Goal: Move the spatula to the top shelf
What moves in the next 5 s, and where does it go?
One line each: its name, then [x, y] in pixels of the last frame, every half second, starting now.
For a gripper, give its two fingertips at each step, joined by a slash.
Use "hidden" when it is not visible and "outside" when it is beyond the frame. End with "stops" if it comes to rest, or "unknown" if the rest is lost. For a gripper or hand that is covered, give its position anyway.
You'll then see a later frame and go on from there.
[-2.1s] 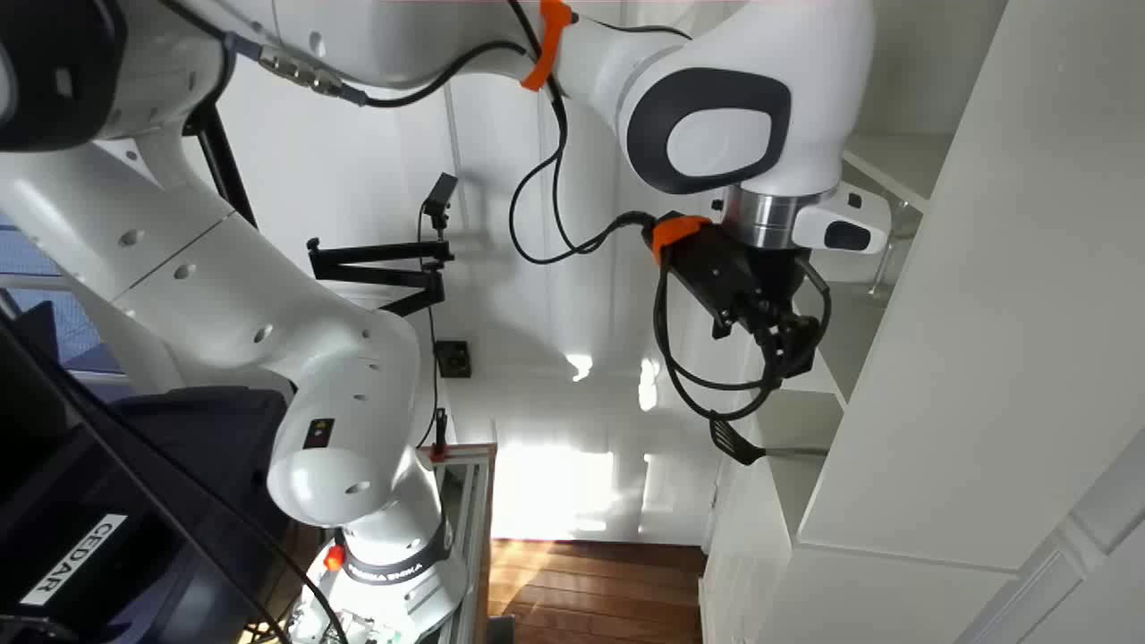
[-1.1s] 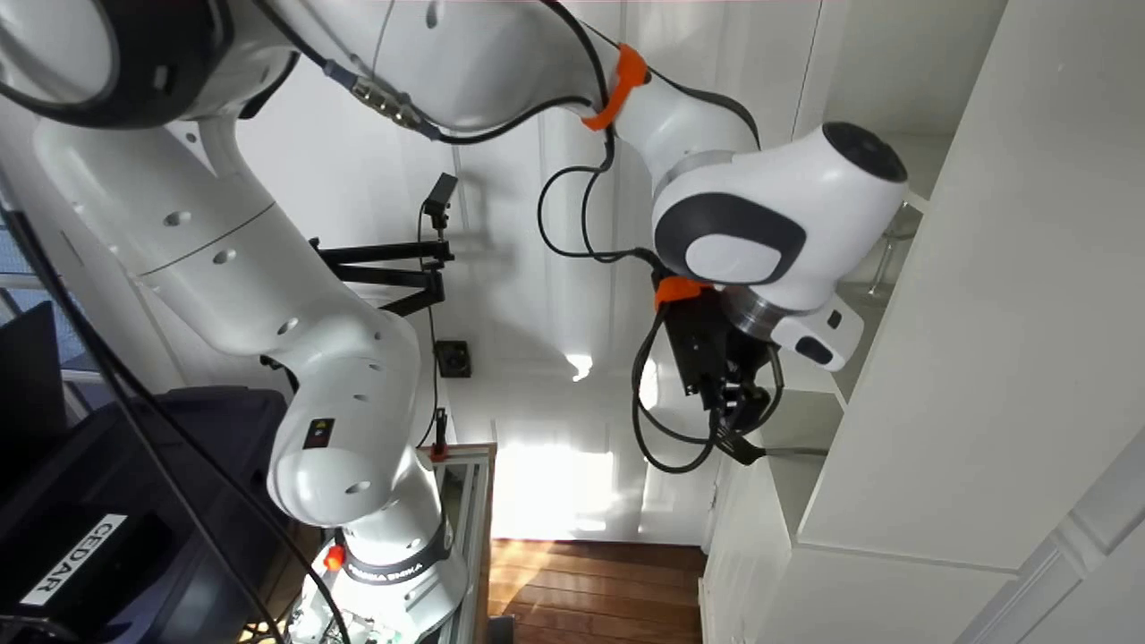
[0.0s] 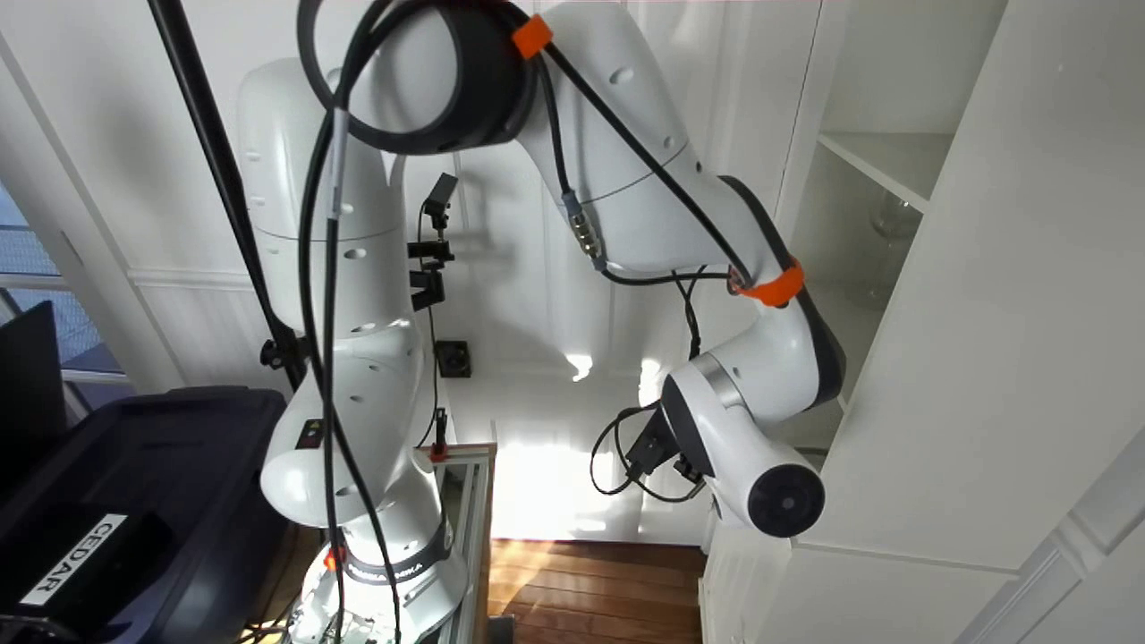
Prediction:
black spatula with metal handle: [785, 449] hidden hidden hidden hidden hidden hidden [731, 430] [673, 406] [645, 371] [621, 334]
gripper: [684, 443]/[712, 399] [680, 450]/[712, 411] [688, 448]/[717, 417] [705, 442]/[722, 426] [709, 447]/[729, 428] [722, 439]/[724, 437] [728, 437]/[729, 436] [678, 439]/[680, 437] [620, 429]/[621, 427] [585, 402]/[586, 400] [580, 366]/[582, 363]

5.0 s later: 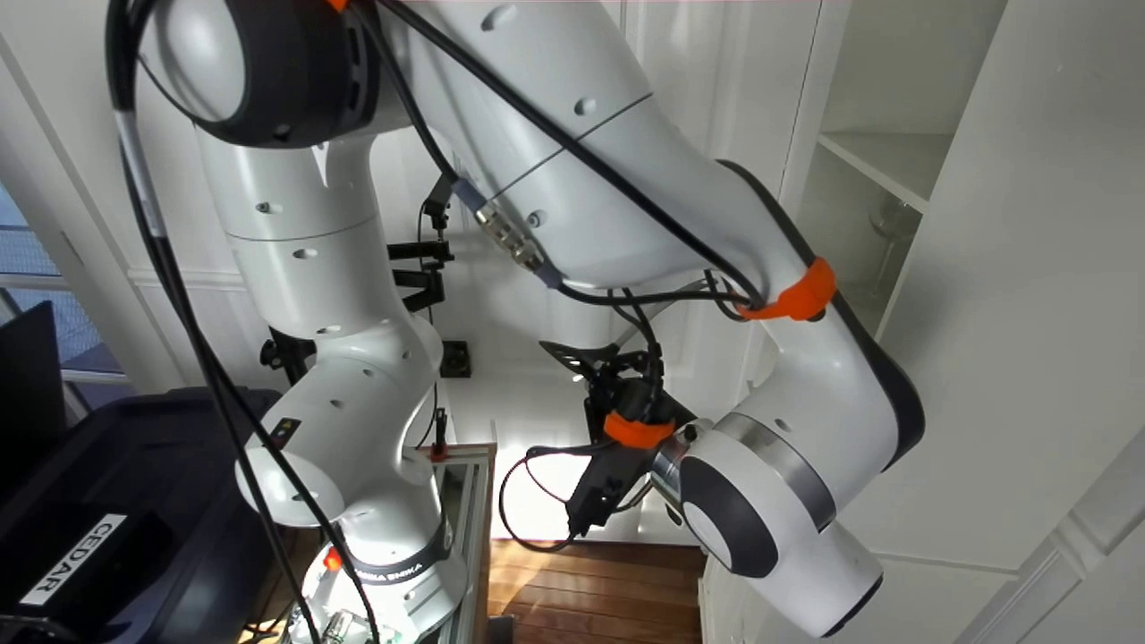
black spatula with metal handle: [621, 334] [673, 303] [741, 304] [785, 301] [792, 299] [807, 295] [824, 290] [843, 294] stops
gripper: [580, 366]/[582, 363] [631, 325]/[633, 323] [694, 320]/[696, 318] [734, 316]/[736, 314] [739, 314]/[741, 312] [741, 303]/[742, 301] [770, 301]/[772, 299] [791, 311]/[793, 309] [794, 315]/[796, 313] [784, 322]/[805, 306] [776, 337]/[822, 300]

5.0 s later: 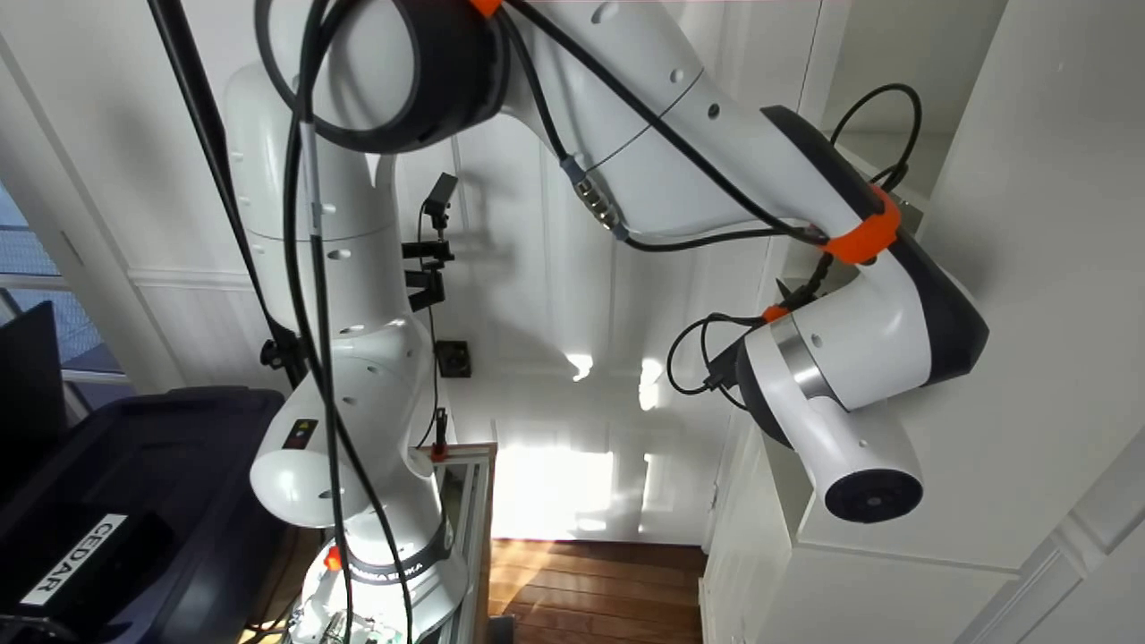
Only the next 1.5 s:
gripper: [776, 337]/[822, 300] [753, 358]/[795, 310] [736, 376]/[770, 314] unknown

